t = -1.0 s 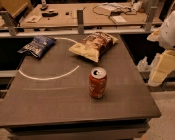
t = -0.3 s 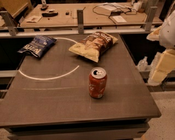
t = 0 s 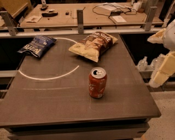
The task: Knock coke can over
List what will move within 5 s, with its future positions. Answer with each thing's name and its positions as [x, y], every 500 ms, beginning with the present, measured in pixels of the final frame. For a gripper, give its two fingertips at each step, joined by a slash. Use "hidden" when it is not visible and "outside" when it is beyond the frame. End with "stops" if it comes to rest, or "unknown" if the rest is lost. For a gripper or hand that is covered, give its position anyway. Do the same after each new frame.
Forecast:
red coke can: [98, 83] [98, 83] [98, 83] [98, 83] [98, 83] [98, 83] [98, 83] [98, 83] [98, 83] [97, 82] [95, 80]
robot gripper: [148, 40]/[152, 85] [145, 49]/[150, 93] [137, 57]/[145, 102] [127, 59]/[132, 105] [125, 60]/[130, 106] [117, 67]/[123, 110] [107, 70]/[115, 112] [102, 69]/[108, 108] [97, 68]/[103, 104] [94, 71]/[96, 97] [92, 74]/[91, 90]

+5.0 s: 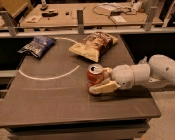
red coke can: [95, 80] [98, 77] [100, 72] [101, 69] [100, 70] [100, 70] [100, 72] [102, 73] [107, 74] [108, 76] [108, 80]
robot gripper: [92, 74]/[91, 90] [94, 71]/[93, 86] [95, 67]/[95, 83] [95, 63]/[96, 81] [93, 63]/[97, 80] [92, 63]/[98, 80] [91, 63]/[99, 79] [92, 64]/[101, 79] [96, 64]/[103, 77] [97, 69]/[105, 79] [97, 73]/[104, 83]

